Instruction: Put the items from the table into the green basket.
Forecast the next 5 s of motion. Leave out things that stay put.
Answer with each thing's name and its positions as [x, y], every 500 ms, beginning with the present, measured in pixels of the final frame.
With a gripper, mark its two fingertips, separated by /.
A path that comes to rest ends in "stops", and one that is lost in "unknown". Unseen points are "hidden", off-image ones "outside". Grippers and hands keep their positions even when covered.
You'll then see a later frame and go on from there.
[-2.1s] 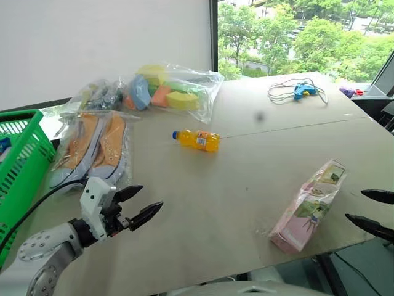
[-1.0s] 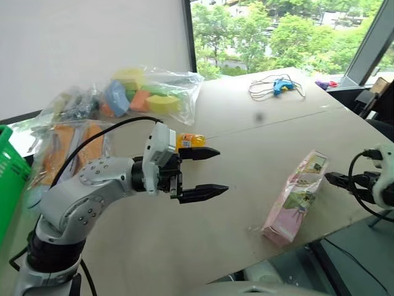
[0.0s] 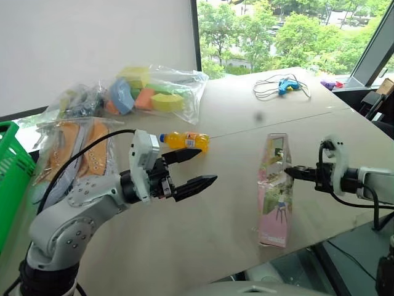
pink toy box in plastic wrap: [275, 191] [230, 156] [205, 151] hidden hidden hidden hidden hidden hidden [7, 155] [4, 174]
orange drink bottle: [187, 141] [194, 139] hidden [216, 139] [224, 138] [231, 137] [228, 136] [228, 136] [227, 136] [226, 136] [220, 136]
left gripper: [202, 150]/[218, 176] [213, 136]/[218, 133] [201, 123]/[204, 119] outside outside outside outside outside outside outside [168, 101]/[186, 100]
right gripper: [288, 168]/[284, 170] [241, 133]/[238, 135] [217, 124]/[209, 128] [194, 108]/[184, 121] [171, 94]/[160, 120] [148, 81]/[135, 118] [159, 75]/[143, 109] [166, 72]/[148, 103] [167, 70]/[148, 101] [186, 76]/[167, 103] [234, 96]/[217, 121]

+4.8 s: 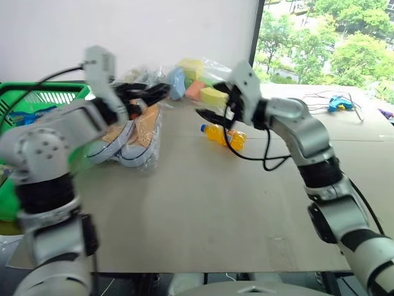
pink toy box in plastic wrap: [4, 174] hidden hidden hidden hidden [6, 174] [12, 164] hidden hidden [5, 171] hidden
orange drink bottle: [225, 136] [212, 138] [206, 136] [192, 128] [166, 128] [107, 119] hidden hidden [14, 163] hidden [18, 197]
left gripper: [148, 86]/[171, 86] [198, 125]/[210, 121] [203, 125]/[223, 122] [188, 132]/[207, 129] [156, 145]/[179, 144] [91, 148]/[130, 144] outside outside outside [1, 105]/[35, 98] [94, 120]/[123, 122]
right gripper: [212, 85]/[195, 110] [265, 113]/[251, 138] [268, 118]/[253, 144] [269, 118]/[252, 144] [240, 120]/[226, 147] [186, 112]/[174, 146] [154, 92]/[134, 129] [162, 84]/[139, 120] [169, 76]/[143, 110] [194, 67]/[168, 91] [256, 102]/[233, 119]

